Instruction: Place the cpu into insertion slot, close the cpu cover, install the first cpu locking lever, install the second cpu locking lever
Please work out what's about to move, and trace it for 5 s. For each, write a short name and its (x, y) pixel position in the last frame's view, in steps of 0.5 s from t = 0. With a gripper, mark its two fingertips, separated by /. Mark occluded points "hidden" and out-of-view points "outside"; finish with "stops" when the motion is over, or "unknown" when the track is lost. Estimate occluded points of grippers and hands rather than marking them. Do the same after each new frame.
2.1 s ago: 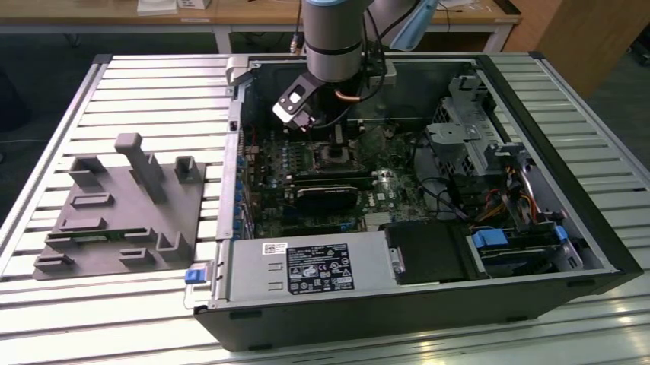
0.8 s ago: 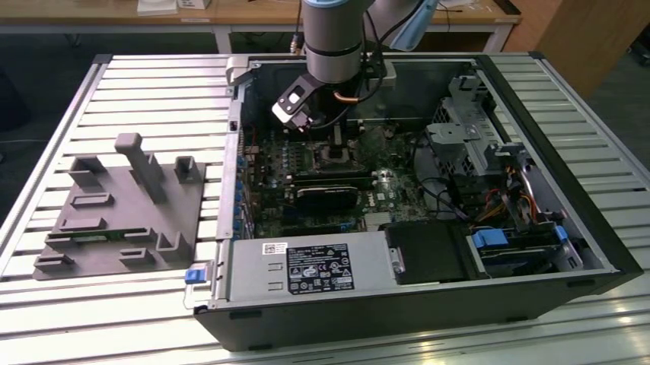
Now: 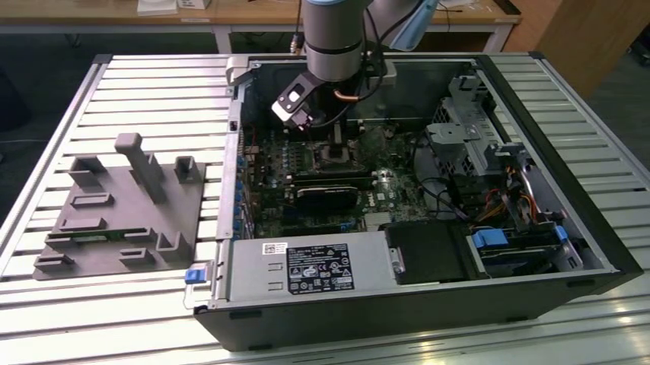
gripper: (336, 160)/(336, 159) (336, 157)/(336, 157) (336, 153)/(336, 153) (337, 148)/(337, 148) (338, 143)/(338, 143) stops

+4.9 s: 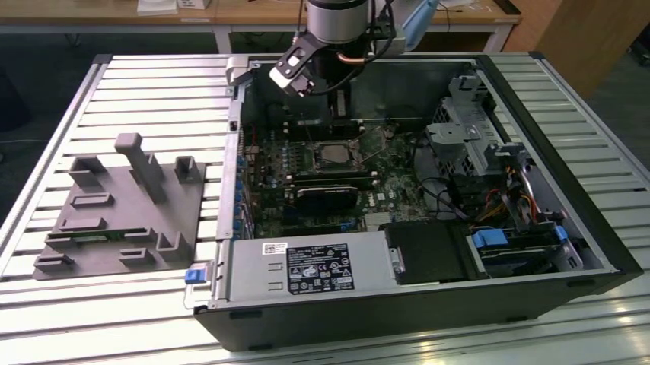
gripper: (338, 139)/(338, 139) (341, 139)/(341, 139) (343, 139)/(343, 139) (345, 139)/(345, 139) (348, 139)/(348, 139) (352, 139)/(352, 138) (358, 138)/(358, 138) (366, 138)/(366, 137) (374, 137)/(374, 137) (382, 137)/(382, 137) (389, 136)/(389, 136)

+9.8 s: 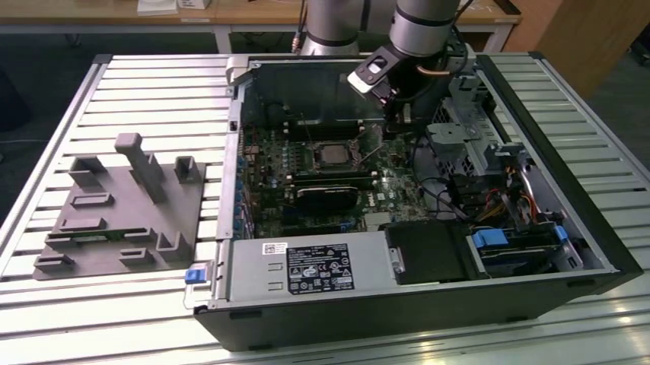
metal CPU socket cover: (370, 142) (368, 141) (367, 141) (366, 140) (365, 140) (362, 140) (359, 139) (356, 139) (353, 139) (350, 141) (348, 142)
gripper: (385, 144)/(385, 144) (383, 144)/(383, 144) (383, 144)/(383, 144) (380, 144)/(380, 144) (376, 144)/(376, 144) (370, 144)/(370, 144) (365, 144)/(365, 144) (361, 144)/(361, 144) (360, 145)/(360, 144) (358, 145)/(358, 145) (354, 146)/(354, 146)

